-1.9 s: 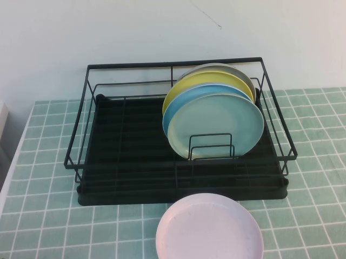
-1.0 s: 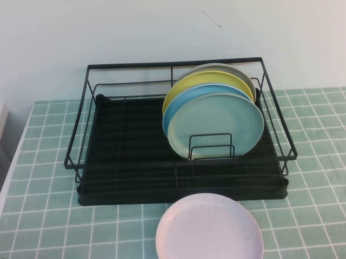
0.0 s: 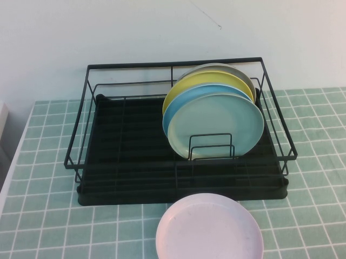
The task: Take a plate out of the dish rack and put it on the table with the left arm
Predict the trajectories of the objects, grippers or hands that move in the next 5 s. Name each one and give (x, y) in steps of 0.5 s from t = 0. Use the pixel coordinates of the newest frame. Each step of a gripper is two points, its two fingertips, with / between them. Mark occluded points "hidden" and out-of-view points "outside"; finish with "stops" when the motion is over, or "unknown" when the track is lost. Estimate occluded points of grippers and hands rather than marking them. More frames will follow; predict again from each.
pale green plate: (216, 127) (216, 127) (216, 127) (216, 127) (216, 127) (216, 127) (216, 127) (218, 119) (226, 75) (211, 142) (206, 219)
robot's left gripper: outside outside outside (91, 123)/(91, 123) (169, 112)/(169, 113) (168, 103)/(178, 117) (179, 107)/(189, 117) (183, 110)/(185, 112) (177, 44)/(179, 45) (148, 122)/(149, 123) (157, 195)/(158, 195)

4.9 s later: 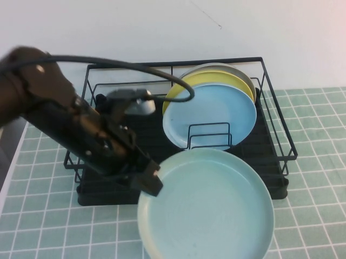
pale green plate: (206, 216) (208, 231) (210, 240) stops
robot's left gripper: (153, 189)/(155, 190) (160, 201)/(163, 202) (139, 174)/(151, 177) (44, 82)/(44, 82) (21, 155)/(21, 155) (40, 226)/(40, 226) (15, 243)/(15, 243) outside outside stops

